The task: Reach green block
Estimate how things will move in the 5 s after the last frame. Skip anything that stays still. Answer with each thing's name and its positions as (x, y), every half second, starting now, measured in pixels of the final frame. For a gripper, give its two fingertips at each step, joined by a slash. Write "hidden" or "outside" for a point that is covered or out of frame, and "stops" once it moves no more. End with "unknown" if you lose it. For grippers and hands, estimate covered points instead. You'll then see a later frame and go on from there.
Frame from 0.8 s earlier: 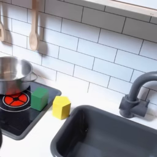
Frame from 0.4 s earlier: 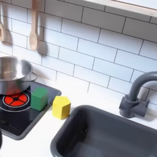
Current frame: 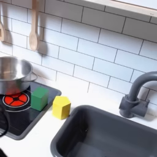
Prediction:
gripper: outside outside/(9, 151) outside/(22, 126) (7, 103)/(32, 111) (15, 92)/(39, 99) (20, 85)/(43, 91) (22, 80)/(43, 86) (22, 82)/(42, 87) (24, 81)/(44, 87) (26, 82)/(45, 88) (26, 86)/(46, 92)

